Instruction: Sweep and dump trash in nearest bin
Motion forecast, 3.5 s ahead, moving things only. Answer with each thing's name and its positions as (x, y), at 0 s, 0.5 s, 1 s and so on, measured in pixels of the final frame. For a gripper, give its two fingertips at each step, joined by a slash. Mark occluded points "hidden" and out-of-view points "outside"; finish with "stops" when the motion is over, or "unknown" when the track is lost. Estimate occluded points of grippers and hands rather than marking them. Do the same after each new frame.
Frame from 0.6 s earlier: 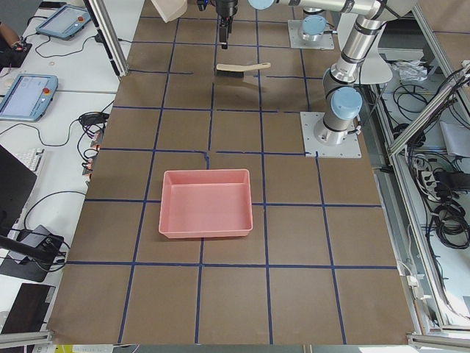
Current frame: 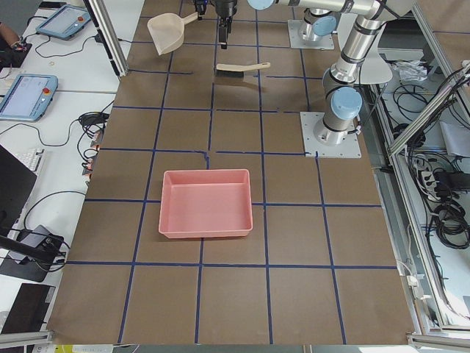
beige dustpan: (169, 32) (171, 43) (173, 55) (175, 67) stops
robot's right gripper: (201, 20)/(199, 16) (203, 49)/(202, 45) (203, 62)/(203, 58) (205, 65)/(205, 62) (204, 65)/(203, 60) (199, 46)/(199, 35) (210, 6)/outside outside

